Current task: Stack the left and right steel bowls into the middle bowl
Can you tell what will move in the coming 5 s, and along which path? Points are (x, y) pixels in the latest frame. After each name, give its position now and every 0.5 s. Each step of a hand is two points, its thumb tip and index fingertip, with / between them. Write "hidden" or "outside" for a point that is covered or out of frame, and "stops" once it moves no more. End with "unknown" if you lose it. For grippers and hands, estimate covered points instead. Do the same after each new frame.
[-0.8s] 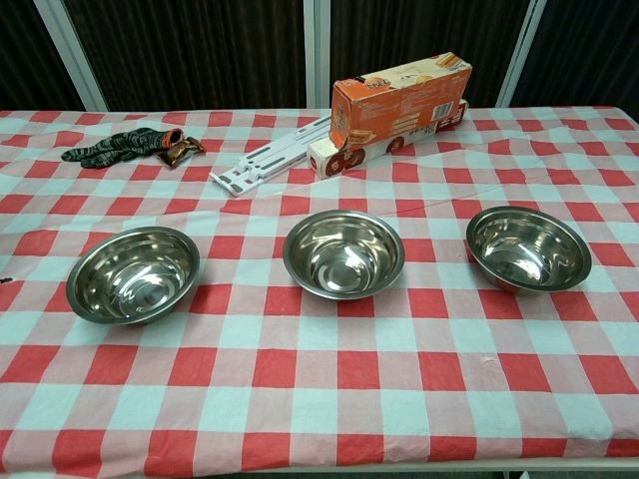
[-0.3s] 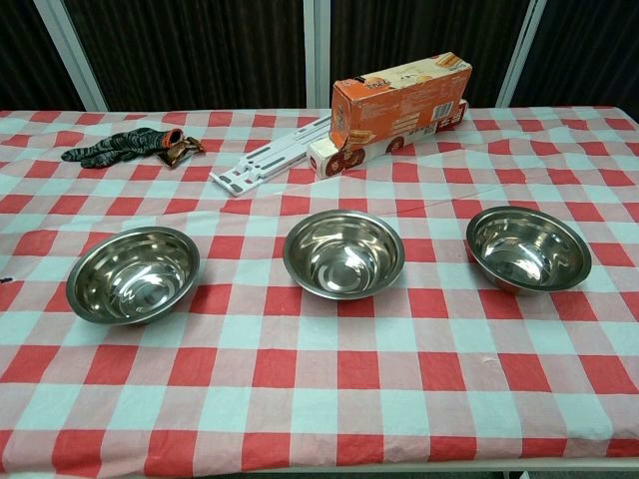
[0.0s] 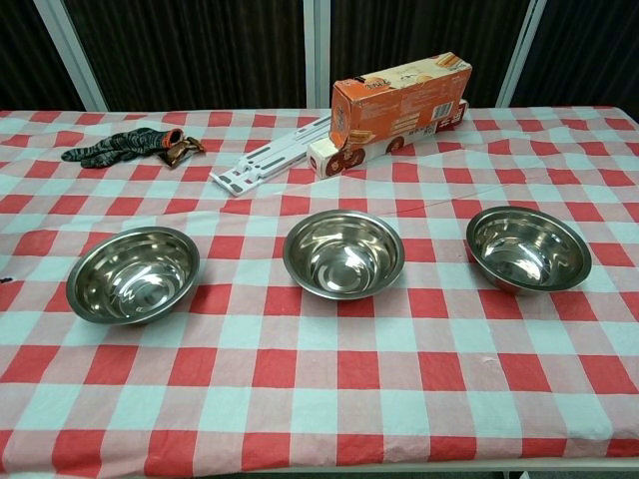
steel bowl: (528, 249) (528, 249) (528, 249) (529, 250) (528, 246) (450, 197) (381, 200) (348, 228) (340, 252) stops
right robot hand: outside (563, 309)/(521, 254) (546, 307)/(518, 266) (524, 302)/(517, 280) (518, 292)/(520, 276) (442, 249)/(442, 231) (379, 254)/(377, 234) (369, 252)/(345, 211) (440, 246)/(383, 151) (506, 152)/(451, 30) (597, 85)/(584, 0)

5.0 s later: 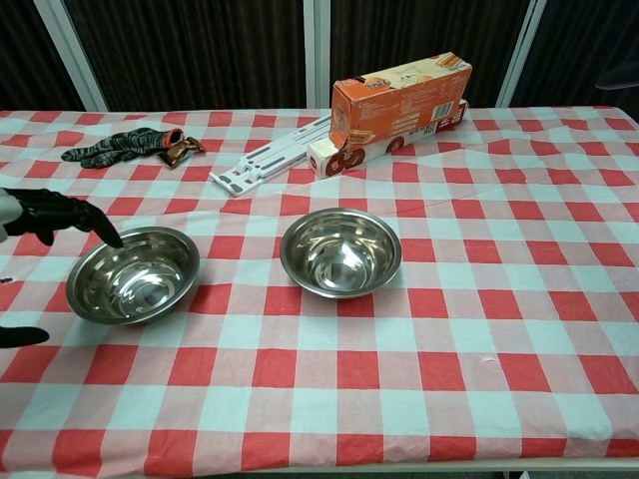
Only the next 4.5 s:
steel bowl: (133, 275) (133, 275) (133, 275) (147, 277) (175, 256) (219, 225) (300, 216) (335, 235) (343, 253) (343, 252)
left robot hand: (48, 335)/(121, 245) (84, 338)/(141, 279) (116, 336)/(149, 300) (132, 329)/(147, 305) (158, 306)/(165, 283) (203, 276)/(208, 250) (272, 262)/(279, 236) (284, 261)/(321, 232) (210, 230)/(268, 188) outside

